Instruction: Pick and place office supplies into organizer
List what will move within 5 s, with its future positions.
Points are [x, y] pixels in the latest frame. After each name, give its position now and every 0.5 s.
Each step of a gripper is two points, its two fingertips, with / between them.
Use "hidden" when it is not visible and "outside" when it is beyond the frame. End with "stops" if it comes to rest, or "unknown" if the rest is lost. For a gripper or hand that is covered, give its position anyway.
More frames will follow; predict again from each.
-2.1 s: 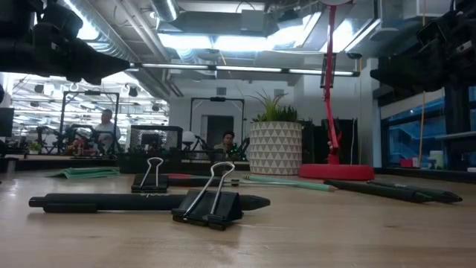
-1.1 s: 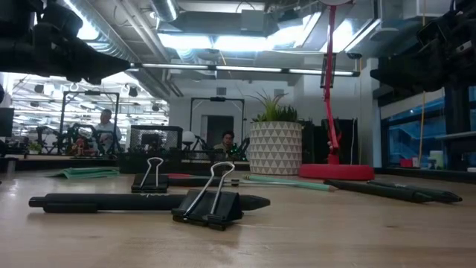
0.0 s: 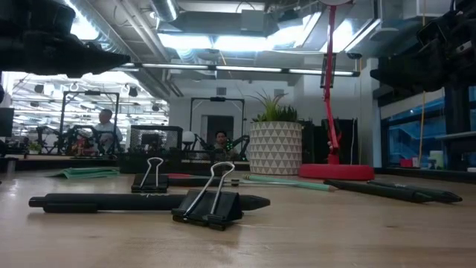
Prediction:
robot's left gripper: [129, 59]/[124, 59] [135, 53]/[130, 57] [150, 57]/[146, 64] [131, 86]/[122, 94] [111, 122]/[96, 130] [81, 162]/[64, 171] [74, 170]/[56, 180] [76, 169]/[61, 180] [76, 167]/[62, 178] [81, 164]/[68, 175] [84, 166]/[75, 175]
robot's right gripper: [379, 70]/[372, 76] [377, 72]/[370, 77] [377, 72]/[370, 77] [377, 72]/[370, 77] [377, 72]/[370, 77] [377, 72]/[370, 77] [377, 72]/[370, 77] [377, 72]/[370, 77] [377, 71]/[370, 78] [367, 75]/[362, 82] [362, 80]/[358, 87]

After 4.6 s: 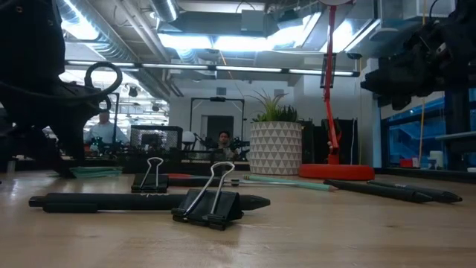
green sticky note pad: [91, 172] [93, 172] [93, 172] [95, 165] [113, 137] [155, 83] [199, 58] [218, 74] [214, 100] [205, 121] [206, 137]
robot's left gripper: [81, 164]/[68, 175] [81, 169]/[75, 176] [78, 171]/[76, 173] [78, 172]/[78, 172] [94, 136]/[94, 136] [147, 65]/[147, 65] [187, 42]/[187, 42] [206, 63]/[206, 63] [199, 96]/[199, 96] [188, 112]/[188, 112] [192, 130]/[192, 130]
robot's right gripper: [366, 81]/[361, 88] [362, 80]/[358, 87] [362, 80]/[358, 87] [362, 80]/[358, 87] [362, 80]/[358, 87] [362, 74]/[357, 80] stops

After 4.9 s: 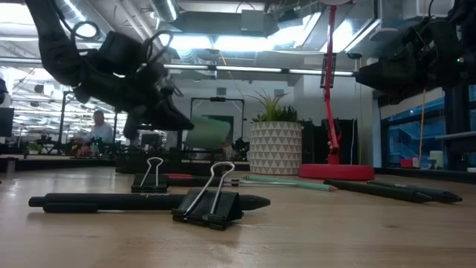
green sticky note pad: [207, 133] [203, 148] [202, 151] [201, 153] [201, 155] [200, 156] [198, 159] [198, 160] stops
robot's left gripper: [193, 127]/[193, 127] [189, 141]/[189, 141] [189, 140]/[188, 141] [188, 142]/[187, 144] [187, 143]/[185, 147] [178, 137]/[177, 142] [181, 119]/[180, 123] [196, 123]/[194, 125] [196, 155]/[195, 157] [188, 161]/[189, 163] [183, 163]/[183, 164]

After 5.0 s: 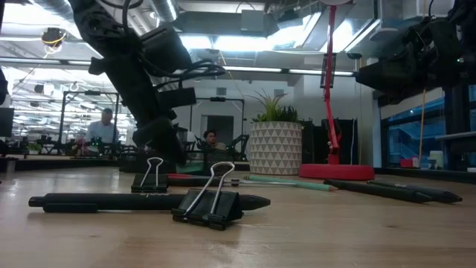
robot's left gripper: [183, 163]/[183, 164] [183, 161]/[183, 162] [185, 161]/[185, 162] [187, 174]/[186, 175] [178, 166]/[178, 167] [183, 155]/[183, 156] [152, 117]/[151, 116] [70, 141]/[73, 132] outside outside outside
robot's right gripper: [359, 74]/[356, 81] [359, 74]/[356, 81] [359, 75]/[356, 81] [359, 75]/[356, 81] [359, 76]/[356, 82] [359, 76]/[356, 82] [359, 76]/[356, 82] [359, 77]/[356, 83] [360, 86]/[357, 91] stops

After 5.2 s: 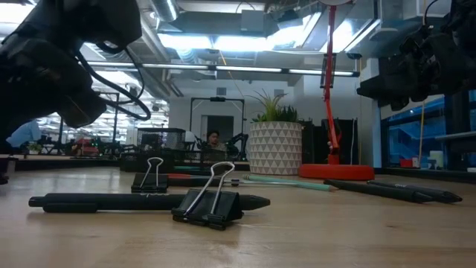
small black binder clip: [1, 179] [69, 163] [123, 150] [143, 147] [144, 153] [141, 159] [139, 161] [135, 163] stops
robot's left gripper: outside [24, 153]/[24, 153] [136, 142]/[136, 142] [133, 145]/[133, 145] [141, 148]/[141, 148] [131, 156]/[131, 156] [134, 157]/[136, 157] [136, 152]/[140, 153] [150, 130]/[152, 130] [68, 129]/[77, 120] outside

